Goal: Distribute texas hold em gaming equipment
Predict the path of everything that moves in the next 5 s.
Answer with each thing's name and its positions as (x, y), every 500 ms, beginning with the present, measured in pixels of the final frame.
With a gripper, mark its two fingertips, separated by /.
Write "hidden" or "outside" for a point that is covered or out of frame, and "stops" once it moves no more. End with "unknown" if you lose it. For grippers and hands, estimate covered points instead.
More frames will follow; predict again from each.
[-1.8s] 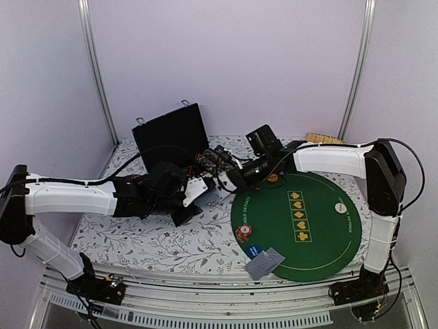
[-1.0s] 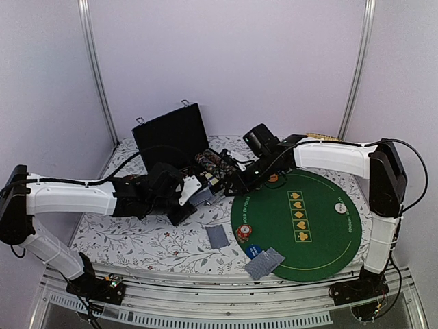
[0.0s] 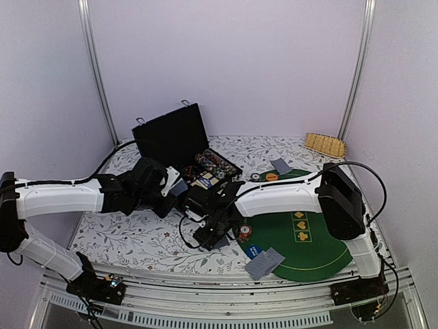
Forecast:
three of spades card: (218, 239) (217, 237) (213, 234) (213, 236) (214, 236) (214, 236) (223, 225) (254, 186) (272, 190) (289, 196) hidden
robot's right gripper: (203, 245)/(215, 233) (210, 237)/(211, 236) (201, 218)/(202, 217) (201, 236)/(217, 221) (204, 243)/(219, 225) (206, 241)/(214, 231) (207, 236)/(213, 230) (244, 190)/(250, 187) (288, 196)/(296, 194) (278, 197)/(297, 185) (288, 207)/(294, 197)

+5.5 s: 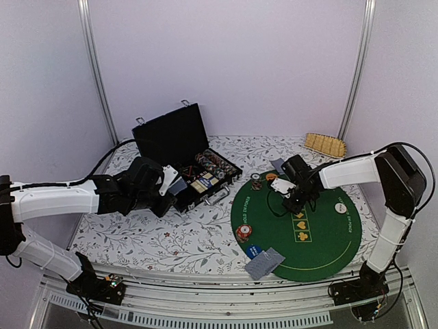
three of spades card: hidden (294, 192) (291, 196) (289, 198) (289, 198) hidden hidden (278, 205) (283, 213) (288, 207) (292, 195)
robot's right gripper: (290, 204)/(291, 203) (292, 188)/(292, 187) (292, 188)/(295, 186) (284, 204)/(293, 196) (287, 206)/(295, 199) (290, 202)/(295, 198) (294, 199)/(295, 198) (286, 199)/(287, 199) (286, 220)/(286, 220) (299, 206)/(299, 205) (299, 189)/(299, 189)

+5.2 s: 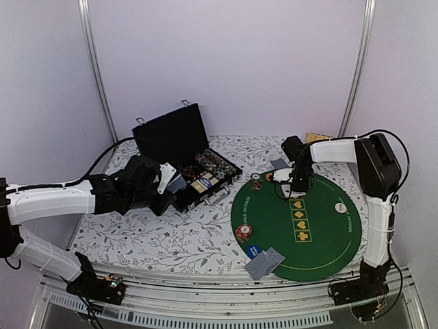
low red diamonds card: hidden hidden hidden hidden hidden hidden hidden hidden hidden (179, 187) (202, 176)
robot's right gripper: (298, 187)/(298, 187) (298, 188)/(299, 188) (300, 190)/(300, 190) (301, 191)/(301, 191) (300, 192)/(302, 183) (295, 163)/(306, 141) (224, 144)/(233, 137) (189, 175)/(194, 174) (178, 181)/(184, 180) (177, 184)/(181, 183) (186, 179)/(186, 179)

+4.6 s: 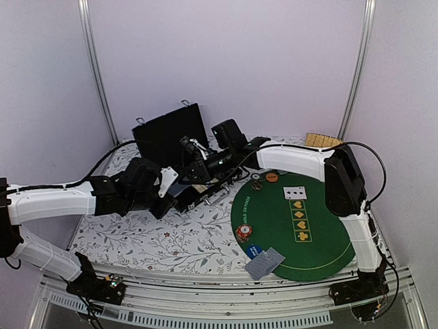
low red diamonds card: (179, 187) (211, 171) (242, 156) (318, 172) (310, 188) (300, 204) (298, 207) (301, 207) (302, 207) stops
robot's right gripper: (180, 182)/(183, 180) (189, 177)/(189, 177) (224, 153)/(224, 153) (323, 168)/(323, 168) (310, 210)/(310, 210) (290, 208)/(291, 208) (289, 206)/(289, 206) (294, 205)/(294, 205) (294, 204)/(295, 204) (285, 202)/(291, 203) (288, 187)/(299, 188)

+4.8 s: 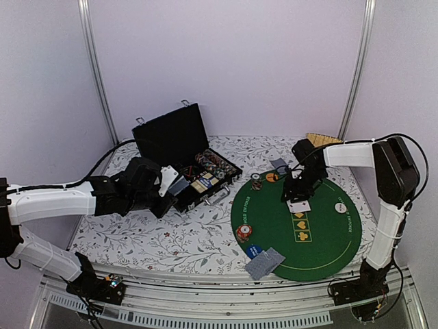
eight of diamonds card: hidden hidden hidden hidden hidden hidden (216, 177) (272, 190) (319, 203) (312, 219) (308, 226)
robot's right gripper: (282, 200)/(291, 201) (293, 176)/(305, 178) (212, 159)/(217, 159) (185, 177)/(188, 177) (181, 184)/(183, 184) (188, 180)/(188, 180) (218, 156)/(218, 156) (296, 173)/(296, 173) (321, 199)/(321, 198) (302, 226)/(302, 225) (298, 227)/(298, 227)

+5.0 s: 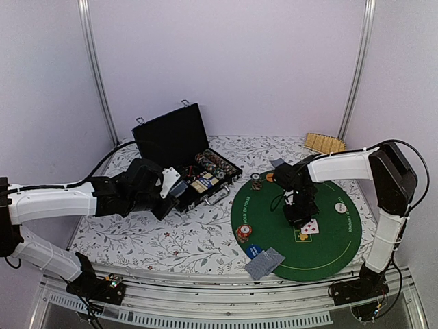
blue-backed playing card: hidden hidden hidden hidden hidden hidden hidden hidden hidden (188, 189) (207, 178)
robot's right gripper: (298, 227)/(298, 227) (295, 222)/(295, 221) (293, 219)/(296, 218) (282, 219)/(295, 216) (255, 177)/(276, 176) (209, 172)/(221, 170) (189, 181)/(196, 181) (176, 194)/(182, 194) (183, 192)/(187, 190) (188, 190)/(190, 189) (209, 181)/(209, 181)

